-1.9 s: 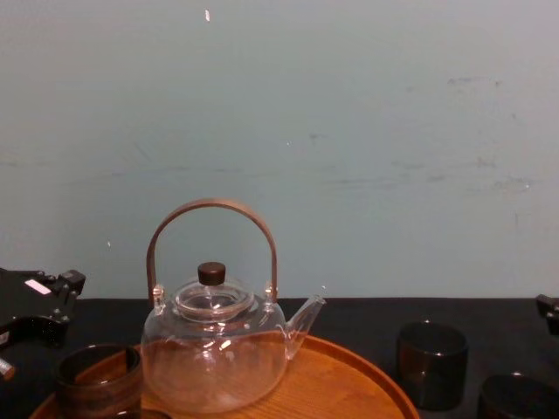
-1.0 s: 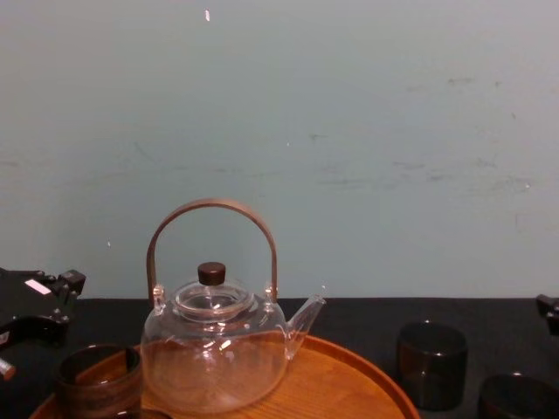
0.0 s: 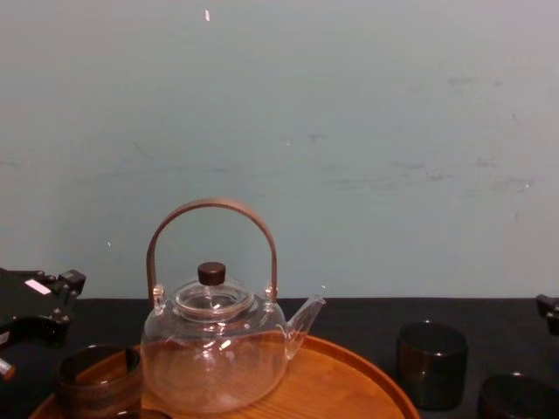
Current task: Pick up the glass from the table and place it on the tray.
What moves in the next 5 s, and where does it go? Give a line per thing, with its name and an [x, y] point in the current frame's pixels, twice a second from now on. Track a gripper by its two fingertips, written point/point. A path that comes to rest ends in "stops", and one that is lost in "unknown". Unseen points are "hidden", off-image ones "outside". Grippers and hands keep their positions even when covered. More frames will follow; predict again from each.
right gripper: [541, 305]/[557, 272] [542, 332]/[557, 295] [544, 360]/[557, 319] [534, 397]/[557, 354] outside outside [494, 417]/[545, 397] [492, 417]/[542, 397] [488, 417]/[538, 396] [485, 417]/[533, 395] [483, 417]/[531, 395]

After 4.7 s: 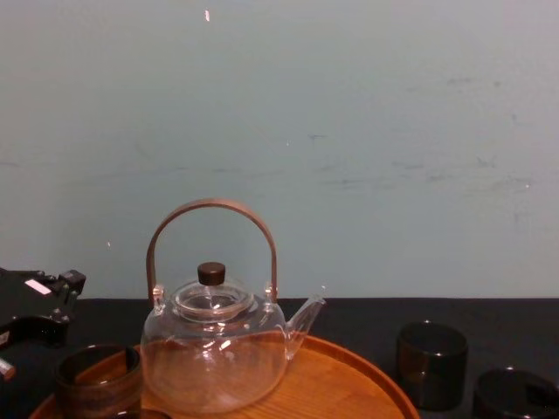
smoky glass cup: [516, 405] [516, 405] [516, 405] [516, 405] [516, 405] [516, 405] [516, 405] [516, 405] [515, 404] [510, 396] [459, 379]
right gripper: [483, 417]/[531, 395] [483, 417]/[531, 395] [483, 417]/[531, 395] [483, 417]/[531, 395] [483, 417]/[531, 395] [483, 417]/[531, 395] [483, 417]/[531, 395] [483, 417]/[531, 395] [481, 417]/[530, 392] [471, 417]/[523, 378] [416, 405]/[473, 351]

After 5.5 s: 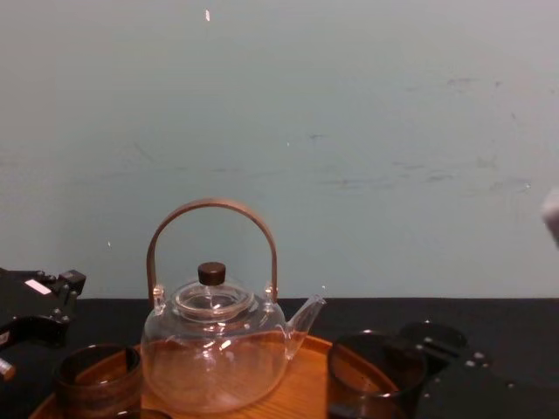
smoky glass cup: [376, 385] [319, 401] [286, 412] [279, 417] stops
right gripper: [333, 416]/[390, 357] [276, 417]/[332, 380] [244, 417]/[299, 400] [235, 417]/[291, 413] [232, 417]/[293, 411] [248, 409]/[311, 374] [277, 392]/[340, 313] [417, 374]/[462, 314] [522, 361]/[556, 316] [490, 361]/[543, 320] [464, 356]/[522, 317]

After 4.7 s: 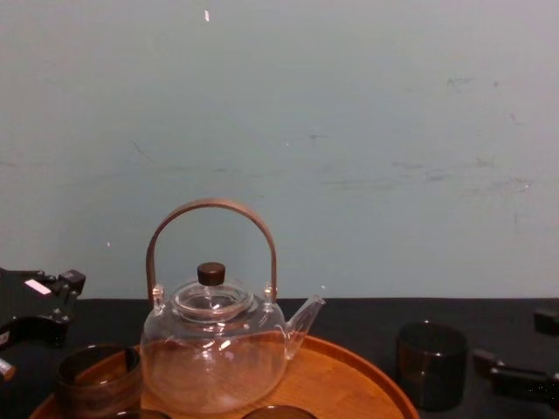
right gripper: [478, 361]/[538, 321] [455, 353]/[512, 314] [433, 345]/[486, 307] [417, 343]/[467, 307] [406, 348]/[456, 314] [404, 356]/[453, 321] [404, 348]/[454, 308] [415, 341]/[465, 304] [422, 356]/[471, 324] [425, 364]/[474, 335] [423, 365]/[471, 336]

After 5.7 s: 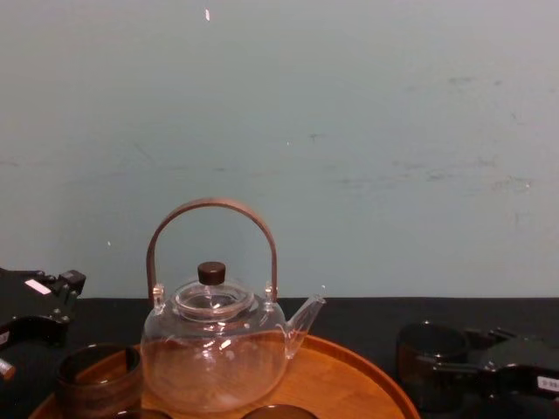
smoky glass cup: [431, 368] [431, 368] [431, 368] [431, 368] [431, 361] [399, 353] [370, 357] [356, 368] [352, 375] stops
right gripper: [420, 366]/[466, 339] [401, 365]/[446, 338] [397, 366]/[441, 339] [397, 364]/[439, 340] [400, 359]/[442, 333] [367, 353]/[409, 321] [338, 358]/[380, 326] [325, 367]/[368, 333] [329, 368]/[372, 331] [364, 346]/[409, 308] [406, 340]/[453, 304]

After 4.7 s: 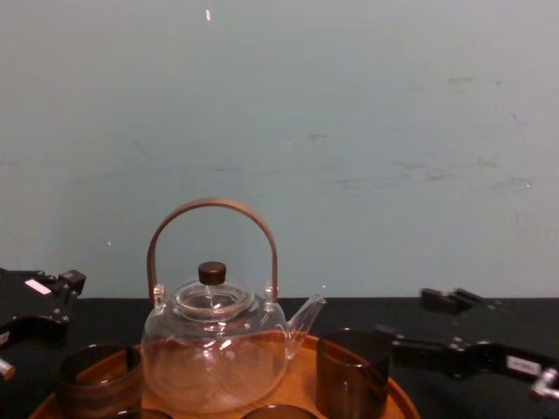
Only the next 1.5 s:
right gripper: [378, 337]/[424, 299] [424, 341]/[473, 308] [470, 346]/[523, 317] [497, 348]/[553, 322]

